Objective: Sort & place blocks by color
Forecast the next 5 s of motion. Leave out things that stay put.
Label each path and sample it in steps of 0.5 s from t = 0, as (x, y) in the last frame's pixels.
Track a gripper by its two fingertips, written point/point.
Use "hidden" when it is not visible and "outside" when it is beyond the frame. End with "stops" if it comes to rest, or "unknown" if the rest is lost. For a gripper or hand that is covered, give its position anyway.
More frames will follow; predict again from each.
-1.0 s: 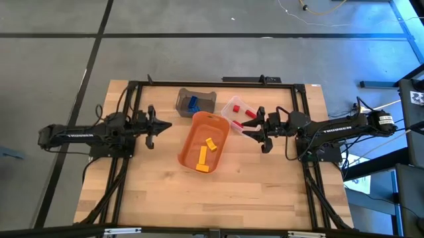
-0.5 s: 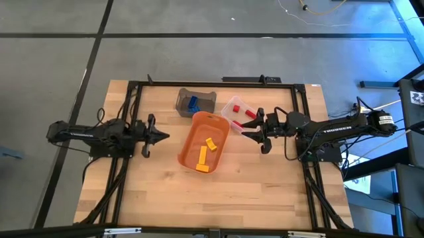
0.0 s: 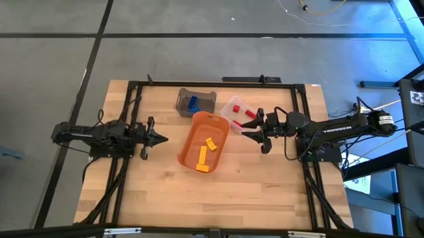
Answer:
robot's right gripper: (241, 133)/(241, 126) (242, 131)/(241, 124) (260, 123)/(260, 123) (276, 122)/(276, 122) (273, 122)/(273, 122) (266, 128)/(266, 128) (265, 133)/(265, 133) stops

